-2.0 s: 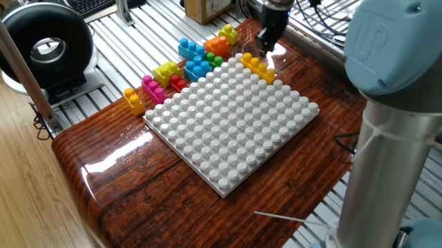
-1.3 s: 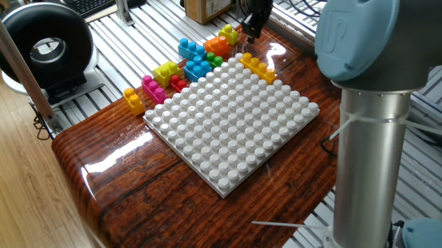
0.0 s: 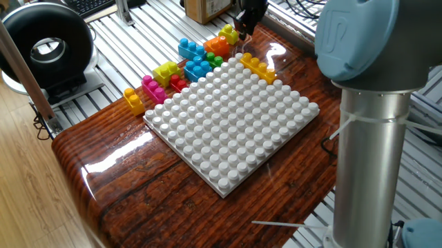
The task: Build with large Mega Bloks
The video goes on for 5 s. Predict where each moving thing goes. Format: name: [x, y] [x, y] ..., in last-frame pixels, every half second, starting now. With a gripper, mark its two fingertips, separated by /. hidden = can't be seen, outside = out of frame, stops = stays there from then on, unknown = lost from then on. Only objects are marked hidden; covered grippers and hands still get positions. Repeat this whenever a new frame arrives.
gripper: [241, 39]/[249, 35] [240, 35]/[247, 30] [235, 30]/[242, 24] [227, 29]/[234, 23] [224, 28]/[233, 21] [223, 27]/[231, 21] [223, 27]/[231, 21] [222, 29]/[230, 23] [221, 31]/[229, 25] stops

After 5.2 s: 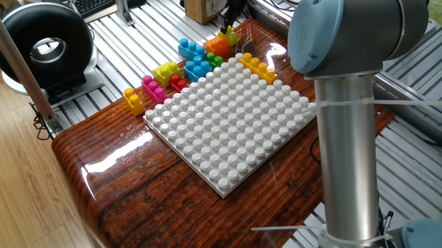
small lime green block: [228, 36] [230, 35] [233, 34] [233, 34] [235, 32] [236, 30] [236, 30] [233, 29] [229, 28] [226, 27] [222, 25]
gripper: [223, 34]/[228, 30] [227, 32]/[228, 31] [232, 28]/[232, 27] [234, 25]/[234, 25] [231, 26]/[232, 25] [228, 24]/[228, 24] [225, 24]/[225, 23] [219, 22]/[219, 21] [214, 20]/[214, 19] [218, 20]/[218, 20] [222, 21]/[222, 21]

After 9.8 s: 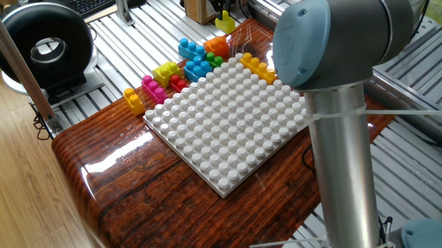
small lime green block: [225, 23] [225, 23] [228, 29] [232, 38] [234, 43] [236, 45] [239, 49] [239, 50] [239, 50] [238, 67] [237, 70]
gripper: [222, 18]/[222, 18] [221, 17]/[222, 17] [223, 18]/[223, 18] [221, 18]/[222, 18] [228, 23]/[228, 23] [231, 31]/[231, 31] [231, 37]/[231, 36] [232, 38]/[232, 38] [233, 40]/[233, 40] [236, 45]/[237, 44] [237, 52]/[237, 52]

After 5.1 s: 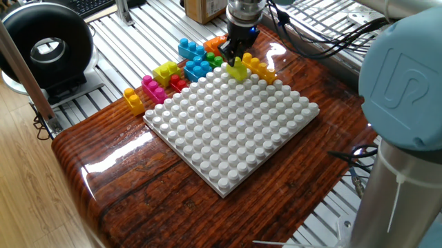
gripper: [235, 63]/[235, 63] [234, 65]/[234, 64] [234, 65]/[234, 65] [233, 67]/[233, 66] [230, 69]/[235, 66] [229, 71]/[239, 64] [231, 67]/[240, 61] [232, 56]/[240, 49] [229, 44]/[238, 38] [223, 39]/[232, 32] [220, 37]/[228, 31]

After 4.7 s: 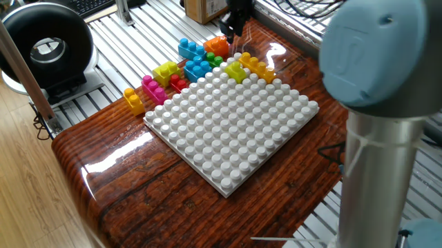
gripper: [221, 38]/[230, 31] [221, 36]/[228, 31] [219, 35]/[227, 30] [213, 33]/[225, 27] [209, 29]/[221, 22] [203, 30]/[216, 23] [198, 32]/[214, 25] [201, 35]/[218, 28] [203, 39]/[220, 32] [202, 42]/[219, 35] [202, 43]/[218, 37]

